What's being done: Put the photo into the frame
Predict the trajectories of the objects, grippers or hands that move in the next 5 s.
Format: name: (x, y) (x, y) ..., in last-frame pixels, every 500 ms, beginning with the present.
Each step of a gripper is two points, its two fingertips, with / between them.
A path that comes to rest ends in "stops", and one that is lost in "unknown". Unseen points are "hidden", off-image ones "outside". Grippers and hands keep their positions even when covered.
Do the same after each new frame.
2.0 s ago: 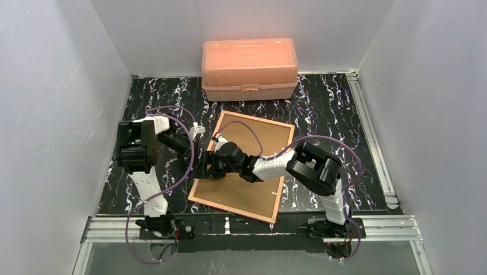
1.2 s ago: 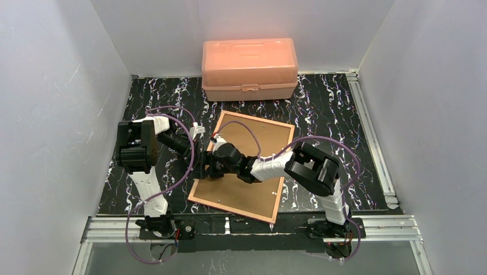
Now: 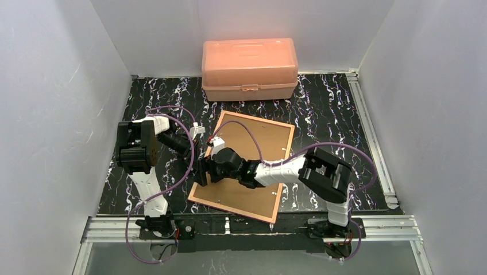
robot's right gripper: (194, 179)/(208, 172) (193, 188)/(208, 180) (190, 184)/(206, 175) (189, 182)/(204, 173) (188, 182)/(204, 173) (189, 182)/(204, 172) (206, 176)/(219, 160) (210, 175)/(219, 158) (207, 175)/(217, 158) stops

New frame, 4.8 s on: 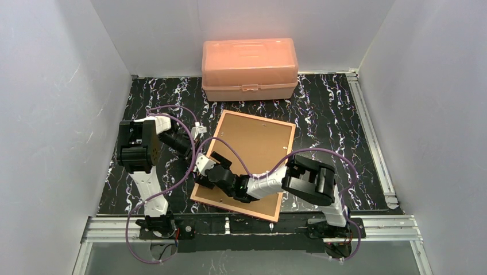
robot's left gripper: (202, 170)/(202, 170) (203, 170)/(203, 170) (203, 170)/(203, 170) (198, 160)/(199, 160) (205, 148)/(207, 147) (210, 147)/(211, 147) stops
robot's right gripper: (205, 173)/(217, 158) (205, 172)/(217, 157) (205, 172)/(218, 158) (204, 160)/(220, 146) (217, 122)/(233, 117) (214, 135)/(228, 133) (211, 131)/(224, 131) (211, 130)/(223, 131) (214, 133)/(227, 134) (210, 135)/(222, 136) (209, 134)/(221, 135)

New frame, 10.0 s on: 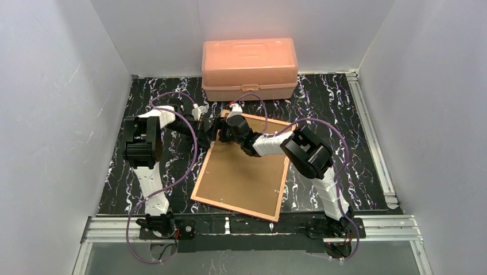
robot's left gripper: (211, 148)/(211, 148) (210, 150)/(210, 150) (201, 163)/(201, 163) (201, 171)/(201, 171) (200, 172)/(200, 172) (203, 163)/(204, 163) stops
robot's right gripper: (208, 131)/(221, 131) (206, 132)/(220, 131) (265, 110)/(283, 115) (273, 141)/(290, 144) (242, 148)/(257, 146) (216, 173)/(230, 160) (213, 181)/(225, 166) (207, 178)/(220, 163) (206, 176)/(219, 162) (207, 174)/(219, 161) (207, 172)/(219, 159)

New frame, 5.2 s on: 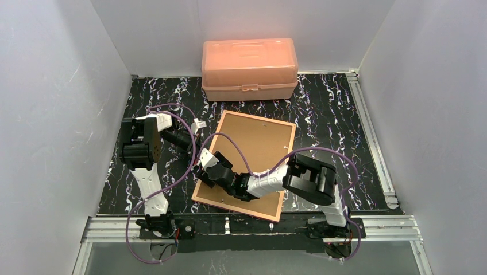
wooden picture frame: (247, 164) (247, 164) (247, 164) (247, 164) (240, 165) (228, 170) (221, 174) (221, 174) (221, 174) (225, 179) (239, 178)
robot's left gripper: (205, 164)/(205, 164) (205, 164)/(205, 164) (195, 164)/(196, 164) (194, 185)/(194, 185) (195, 190)/(195, 190) (194, 201)/(194, 201) (198, 170)/(198, 170) (177, 127)/(178, 127) (182, 138)/(182, 138) (182, 152)/(182, 152) (189, 158)/(189, 158)
robot's right gripper: (207, 172)/(218, 159) (206, 171)/(218, 159) (229, 136)/(249, 130) (283, 138)/(303, 143) (266, 132)/(284, 136) (231, 133)/(250, 131) (246, 135)/(266, 134) (262, 188)/(280, 190) (262, 200)/(279, 203) (269, 165)/(286, 171) (275, 145)/(292, 150)

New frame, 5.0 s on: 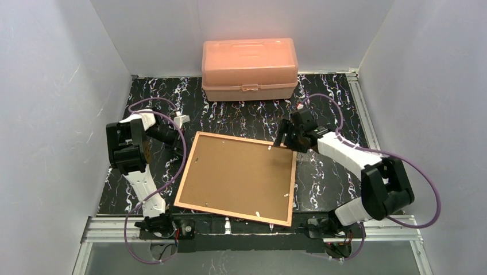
robot's left gripper: (189, 157)/(189, 157) (187, 160)/(189, 159) (189, 164)/(190, 164) (189, 165)/(190, 165) (189, 165)/(189, 165) (189, 165)/(189, 165) (189, 165)/(189, 165) (190, 165)/(190, 165) (185, 157)/(186, 156) (173, 149)/(180, 150) (167, 148)/(179, 151)
robot's right gripper: (275, 144)/(292, 149) (215, 150)/(231, 151) (191, 153)/(206, 155) (187, 156)/(201, 159) (185, 155)/(198, 158) (184, 156)/(197, 158) (182, 156)/(194, 158) (184, 157)/(196, 157) (209, 176)/(222, 165) (229, 213)/(234, 201) (230, 220)/(233, 210)

